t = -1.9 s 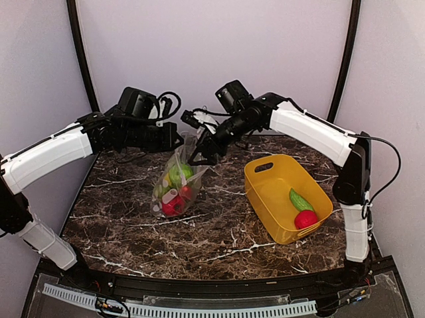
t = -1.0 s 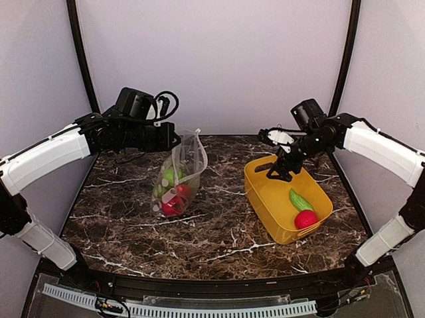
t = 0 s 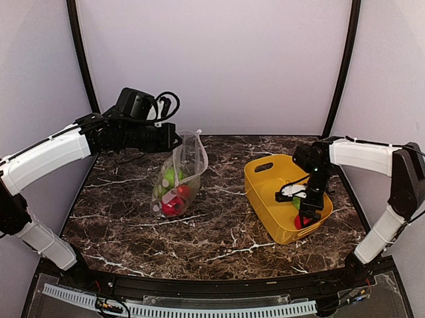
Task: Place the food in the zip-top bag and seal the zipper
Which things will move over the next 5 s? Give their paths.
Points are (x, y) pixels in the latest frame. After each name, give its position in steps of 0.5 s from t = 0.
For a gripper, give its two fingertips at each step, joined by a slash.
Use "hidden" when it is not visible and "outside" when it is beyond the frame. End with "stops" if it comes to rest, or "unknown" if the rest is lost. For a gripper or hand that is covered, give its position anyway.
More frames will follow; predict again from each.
clear zip-top bag: (180, 176) (181, 176) (181, 176) (179, 178) (179, 178) (178, 178) (177, 178) (178, 178) (180, 176) (189, 160) (188, 162)
red apple: (306, 221) (304, 221) (288, 178) (260, 148) (221, 144) (195, 151) (185, 163) (183, 175) (184, 172) (190, 154) (196, 162)
round green fruit: (174, 178) (175, 178) (175, 179) (175, 180) (175, 180) (175, 179) (173, 179) (172, 181) (173, 180) (180, 170) (181, 173)
robot's left gripper: (180, 142)/(180, 141) (181, 141)/(181, 141) (181, 143)/(181, 143) (180, 147)/(180, 147) (179, 149)/(179, 149) (178, 149)/(178, 149) (176, 147)/(177, 147) (175, 147)/(176, 147) (176, 147)/(176, 147) (173, 142)/(173, 142) (170, 134)/(170, 134)
robot's right gripper: (304, 227)/(305, 209) (305, 226)/(306, 213) (290, 186)/(292, 173) (264, 153)/(264, 142) (225, 144)/(223, 133) (200, 155)/(200, 150) (182, 170)/(188, 156) (195, 158)/(203, 145) (199, 158)/(201, 156) (199, 129)/(199, 128) (202, 125)/(204, 124)

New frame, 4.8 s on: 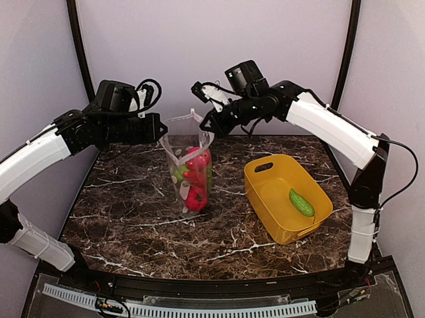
clear zip-top bag: (189, 159) (185, 169) (183, 174) stops
red apple: (198, 158) (192, 169) (189, 174) stops
round green fruit: (184, 172) (174, 177) (169, 180) stops
robot's left gripper: (165, 130)/(166, 130) (174, 139)/(175, 139) (175, 139)/(175, 139) (175, 139)/(176, 139) (176, 141)/(176, 141) (176, 141)/(176, 141) (177, 143)/(177, 143) stops
robot's right gripper: (202, 127)/(203, 126) (204, 131)/(211, 123) (268, 156)/(277, 144) (289, 196)/(297, 187) (292, 201)/(301, 192) (293, 203)/(301, 194) (295, 202)/(302, 194) (285, 199)/(289, 194) (289, 196)/(296, 187) (296, 202)/(304, 192) (282, 204)/(288, 196)

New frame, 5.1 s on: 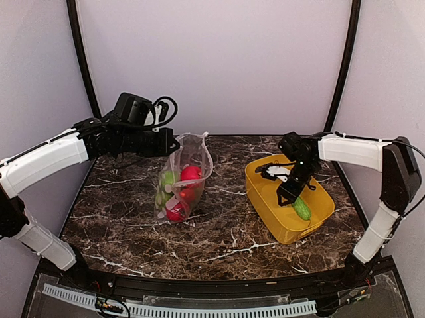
clear zip-top bag: (183, 177) (183, 177) (183, 177) (183, 177) (183, 176) (183, 176) (183, 176) (183, 176) (187, 176) (197, 185) (199, 187)
red apple: (191, 176) (191, 176) (191, 176) (191, 176) (191, 176) (191, 176) (191, 176) (191, 176) (195, 177) (217, 195) (222, 198)
green bumpy cucumber: (300, 206) (300, 207) (300, 205) (290, 186) (253, 123) (212, 122) (191, 124) (191, 156) (194, 189) (199, 205) (200, 209)
round green fruit: (171, 181) (171, 181) (171, 181) (171, 181) (170, 181) (170, 181) (170, 181) (170, 181) (175, 181) (207, 186) (213, 187)
robot's left gripper: (178, 146)/(178, 146) (178, 146)/(178, 146) (178, 146)/(178, 146) (178, 146)/(178, 146) (177, 145)/(178, 145) (177, 144)/(177, 144) (176, 145)/(177, 145) (174, 144)/(175, 144) (184, 138)/(184, 138) (196, 148)/(197, 148) (196, 148)/(196, 148)
robot's right gripper: (281, 204)/(287, 196) (294, 202)/(301, 192) (293, 208)/(301, 200) (285, 185)/(290, 180) (249, 121)/(252, 118) (208, 119)/(208, 117) (186, 122)/(187, 120) (182, 131)/(184, 125) (235, 111)/(234, 103) (239, 159)/(235, 147) (228, 180)/(225, 169)

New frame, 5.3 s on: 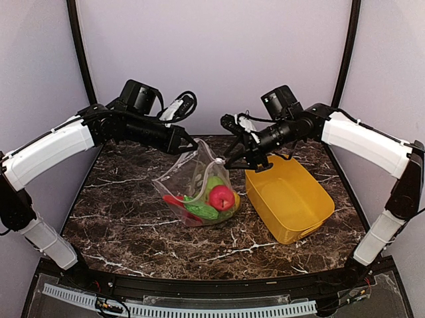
clear zip-top bag: (199, 187) (198, 187) (198, 186) (197, 186) (196, 182) (200, 184) (202, 187) (202, 190) (203, 192) (205, 189) (209, 184)
red apple: (222, 198) (221, 198) (221, 197) (221, 197) (220, 190) (224, 189) (226, 192) (226, 195) (226, 197) (228, 194) (233, 191)
green bumpy cucumber: (200, 208) (199, 208) (200, 208) (200, 207) (194, 199) (194, 200) (196, 204) (198, 207) (199, 210) (200, 206) (204, 200)
robot's left gripper: (196, 147)/(196, 147) (196, 147)/(196, 147) (195, 146)/(196, 147) (195, 148)/(196, 148) (189, 147)/(193, 149) (186, 126)/(195, 144) (209, 133)/(218, 148) (220, 141)/(224, 148) (221, 148)/(222, 151) (219, 148)/(220, 151) (207, 150)/(209, 152)
robot's right gripper: (225, 167)/(225, 157) (221, 168)/(221, 159) (219, 172)/(218, 161) (220, 164)/(220, 161) (221, 154)/(221, 153) (220, 145)/(220, 145) (220, 149)/(220, 148) (221, 154)/(221, 153) (222, 156)/(222, 155) (227, 154)/(227, 153) (243, 144)/(243, 143)

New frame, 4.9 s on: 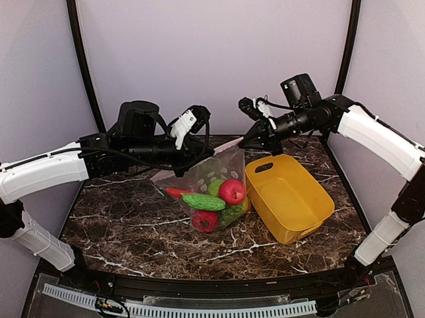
clear zip-top bag: (209, 184) (212, 182) (215, 179) (216, 177) stops
red apple: (232, 191) (235, 190) (238, 188) stops
green bumpy cucumber: (203, 201) (207, 197) (212, 193) (215, 189) stops
robot's left gripper: (210, 149)/(211, 152) (188, 156)/(189, 159) (168, 161)/(170, 163) (156, 156)/(173, 171) (174, 163)/(181, 169) (175, 161)/(180, 166) (173, 159)/(176, 162) (175, 158)/(177, 161) (175, 159)/(176, 161) (171, 157)/(173, 160) (170, 158)/(171, 159)
robot's right gripper: (241, 145)/(241, 145) (252, 142)/(252, 142) (254, 142)/(254, 141) (258, 140)/(258, 139) stops

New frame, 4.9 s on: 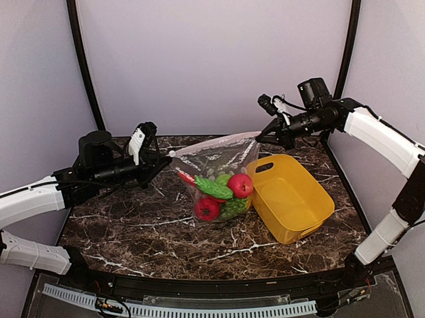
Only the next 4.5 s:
clear zip-top bag: (216, 176) (216, 176) (219, 176) (222, 180) (222, 180) (222, 180) (222, 180) (222, 180) (219, 184) (215, 182)
red apple: (240, 185) (240, 185) (240, 188) (240, 191) (240, 191) (240, 191) (240, 191) (240, 191) (238, 193) (235, 193)
robot's left gripper: (170, 158)/(171, 159) (170, 160)/(170, 160) (173, 158)/(174, 159) (178, 160)/(178, 161) (178, 161)/(179, 161) (178, 161)/(179, 161) (178, 161)/(178, 161) (178, 161)/(178, 161) (171, 163)/(172, 163) (166, 160)/(166, 160)
robot's right gripper: (258, 139)/(258, 139) (257, 139)/(257, 139) (235, 135)/(235, 124) (191, 155)/(190, 144) (182, 159)/(181, 151) (180, 157)/(180, 155) (178, 157)/(178, 155) (177, 157)/(177, 155) (195, 158)/(194, 156) (240, 149)/(240, 147)

